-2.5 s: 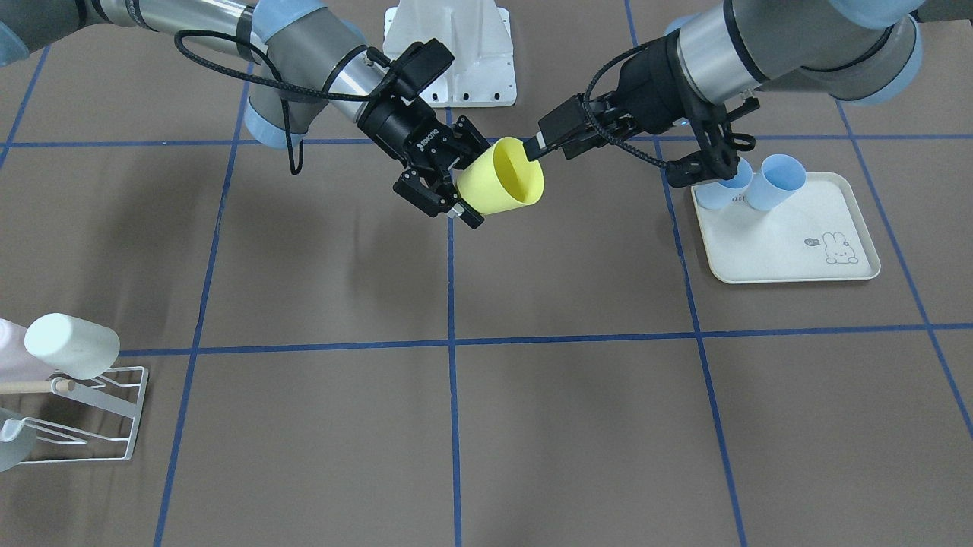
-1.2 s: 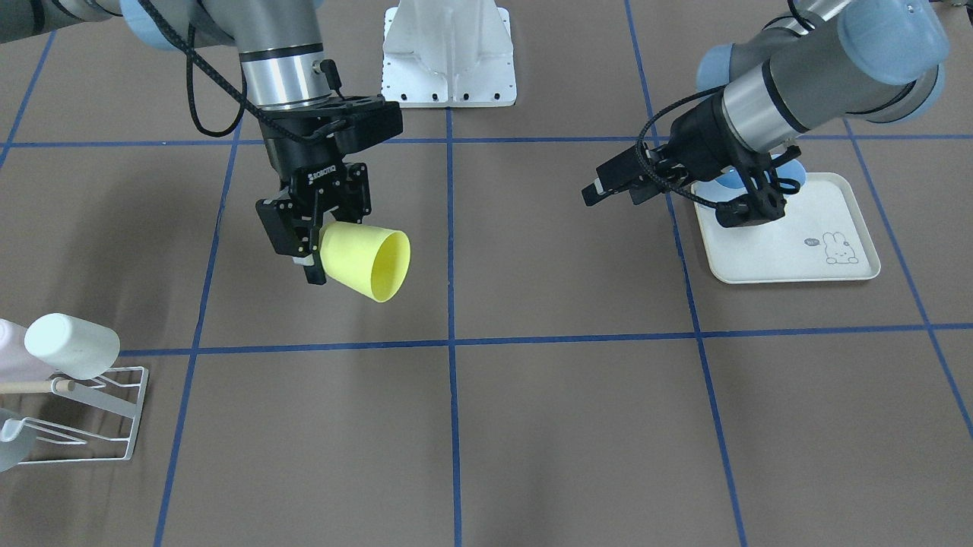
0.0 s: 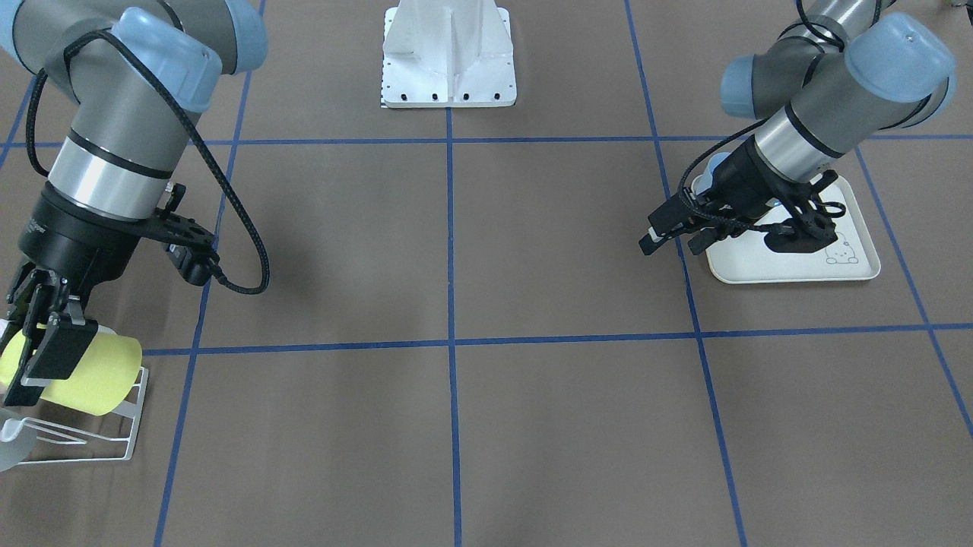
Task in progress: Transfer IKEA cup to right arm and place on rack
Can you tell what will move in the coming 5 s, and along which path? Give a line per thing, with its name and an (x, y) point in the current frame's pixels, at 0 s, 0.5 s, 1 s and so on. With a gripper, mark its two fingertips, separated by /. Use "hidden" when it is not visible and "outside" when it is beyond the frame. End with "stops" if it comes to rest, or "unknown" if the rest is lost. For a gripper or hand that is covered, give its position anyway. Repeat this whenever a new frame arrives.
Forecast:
yellow cup: (76, 371) (47, 400) (18, 430) (14, 435) (17, 433) (22, 433) (33, 439) stops
robot's left gripper: (689, 251)/(644, 250) (691, 254)/(646, 254) (691, 256)/(646, 255) (690, 257)/(646, 256) (690, 257)/(645, 257) (689, 257)/(644, 257) (680, 259)/(634, 258) (678, 258)/(633, 258) (680, 257)/(635, 257) (712, 255)/(666, 253) (796, 237)/(748, 231)
robot's right gripper: (14, 359)/(24, 397) outside outside outside outside outside outside outside outside/(15, 460) (39, 404)/(50, 456) (134, 372)/(99, 420)

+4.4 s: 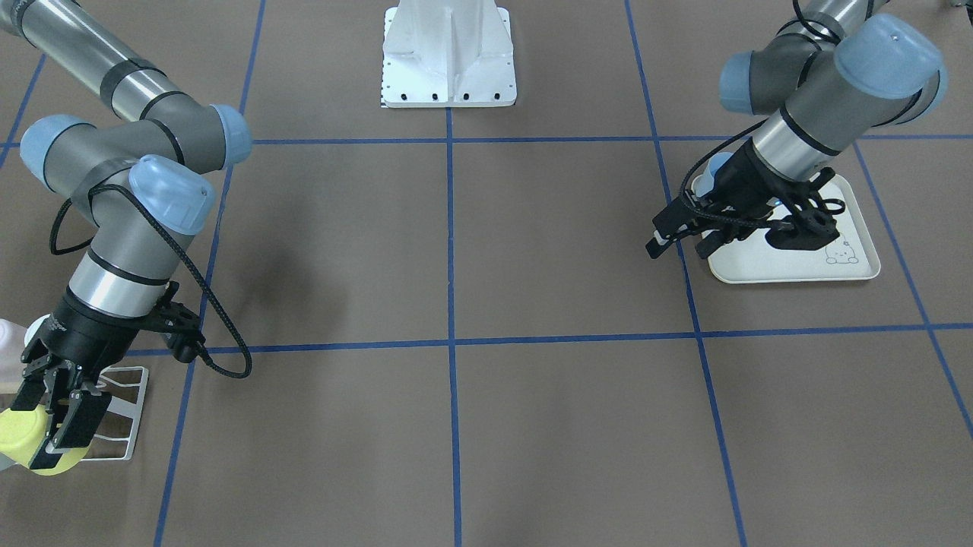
light blue cup: hidden hidden hidden (775, 181) (775, 181) (775, 181) (775, 181) (775, 184) (791, 203) (771, 209) (706, 202)
robot's left gripper: (701, 255)/(655, 253) (784, 243)/(737, 238) (838, 200)/(789, 196) (858, 178)/(808, 177) (840, 176)/(791, 174) (823, 179)/(785, 178) (801, 182)/(794, 181) (800, 179)/(799, 179) (831, 191)/(830, 191) (800, 208)/(799, 208) (728, 188)/(727, 188)
robot's right gripper: (27, 408)/(44, 460) (117, 379)/(90, 428) (220, 333)/(154, 370) (282, 291)/(216, 326) (291, 284)/(227, 320) (291, 284)/(227, 320) (291, 283)/(228, 319) (296, 281)/(233, 318) (329, 279)/(270, 319) (379, 285)/(326, 332) (452, 258)/(405, 304)

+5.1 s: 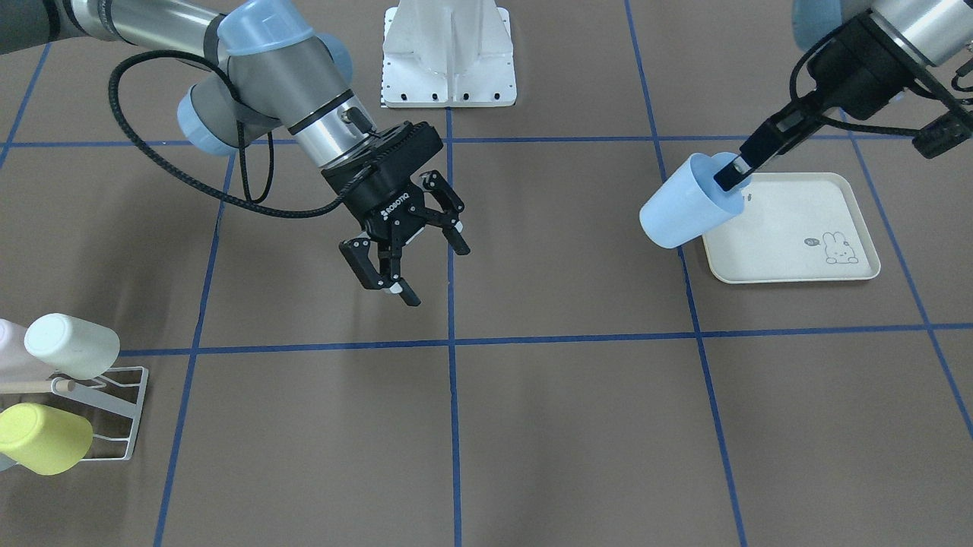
light blue cup: (692, 201) (644, 181) (597, 162) (573, 154) (556, 148) (551, 147) (534, 160) (499, 186) (436, 214) (295, 245) hidden
robot's left gripper: (711, 182)/(711, 182) (655, 156)/(654, 156) (624, 148)/(623, 149) (605, 145)/(604, 145) (590, 141)/(589, 141) (585, 139)/(584, 139) (587, 134)/(569, 135) (616, 143)/(574, 143) (662, 198)/(621, 199) (712, 248)/(671, 251) (725, 255)/(682, 258)
robot's right gripper: (466, 252)/(422, 298) (511, 201)/(478, 250) (537, 162)/(510, 208) (546, 147)/(518, 192) (550, 143)/(524, 186) (551, 154)/(532, 185) (545, 161)/(526, 191) (525, 185)/(503, 214) (436, 219)/(408, 245) (265, 250)/(239, 274) (61, 256)/(42, 281)

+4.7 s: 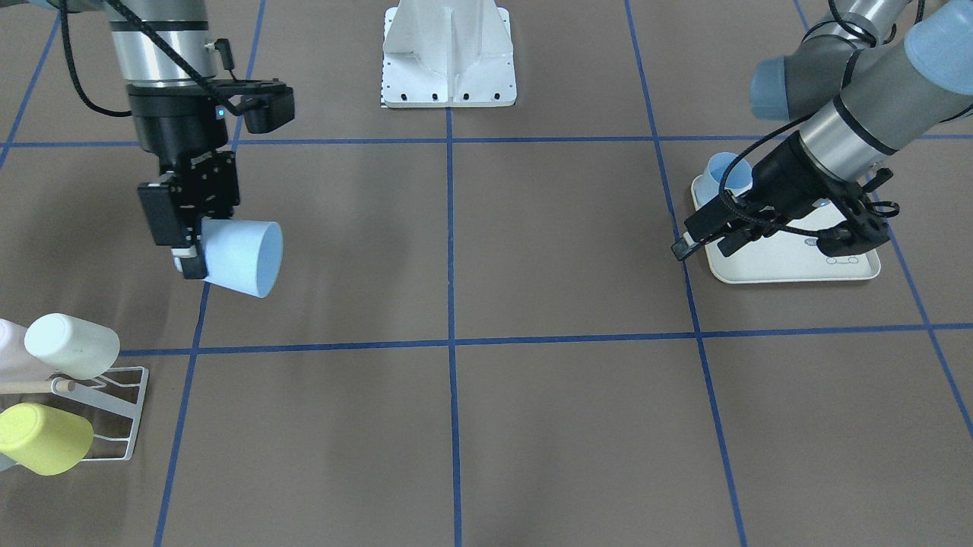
robot's right gripper: (187, 255)/(163, 278) outside outside outside outside outside outside outside outside outside outside

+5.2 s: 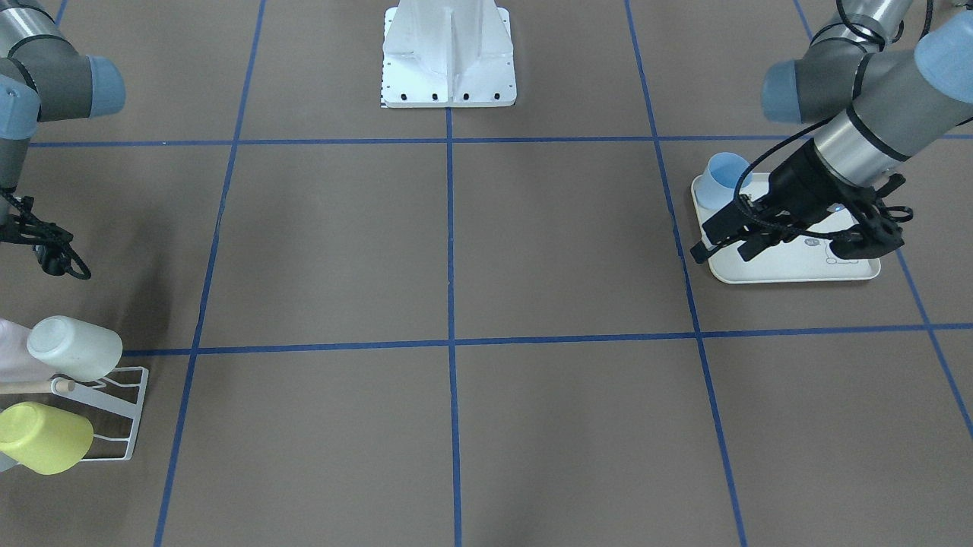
light blue cup: (724, 181) (724, 181) (724, 181) (724, 181) (724, 182) (724, 184) (727, 188) (730, 193) (691, 195) (617, 195) (561, 193)
robot's left gripper: (771, 256)/(727, 255) (824, 228)/(779, 225) (808, 200)/(763, 198) (787, 185)/(742, 181) (775, 182)/(738, 180) (749, 178)/(748, 178) (747, 172)/(746, 172) (765, 179)/(764, 179) (733, 192)/(732, 192) (660, 181)/(660, 181) (593, 182)/(593, 182)
robot's right gripper: outside (87, 291)/(31, 329) (181, 254)/(119, 290) (226, 234)/(169, 272) (236, 231)/(180, 269) (243, 231)/(189, 269) (257, 233)/(204, 273) (297, 250)/(246, 293) (348, 255)/(306, 303) (419, 238)/(389, 286) (479, 208)/(454, 255)

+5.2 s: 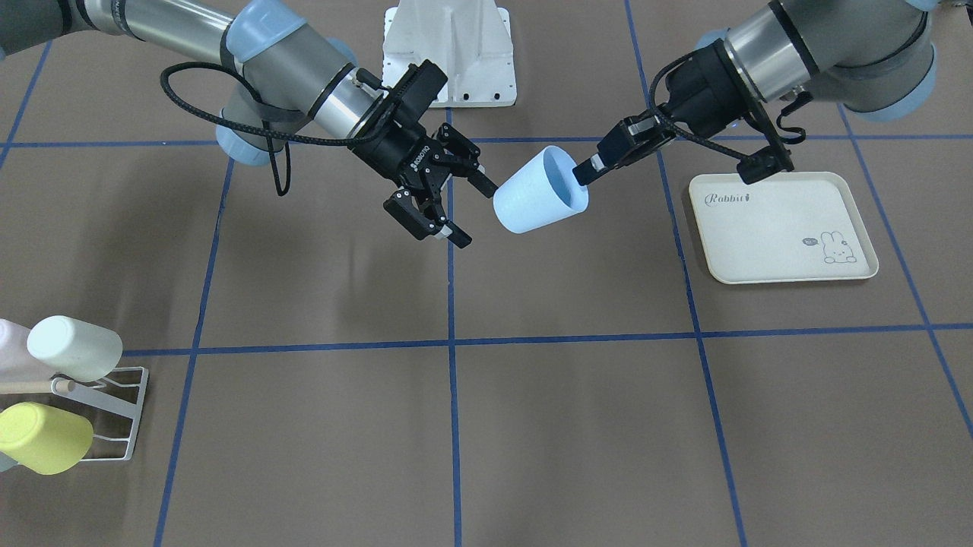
light blue cup: (540, 191) (523, 184) (507, 177) (490, 183) (473, 201) (453, 220) (407, 232) hidden hidden hidden hidden
robot's left gripper: (574, 179)/(574, 179) (554, 173)/(554, 173) (540, 169)/(539, 169) (526, 168)/(525, 168) (545, 164)/(519, 163) (620, 193)/(585, 190) (673, 237)/(639, 237) (737, 260)/(703, 256) (785, 273)/(747, 266) stops
robot's right gripper: (493, 192)/(468, 238) (500, 179)/(475, 225) (503, 176)/(479, 219) (504, 183)/(480, 220) (498, 197)/(477, 226) (460, 233)/(436, 260) (336, 258)/(311, 283) (121, 305)/(96, 334) outside outside outside

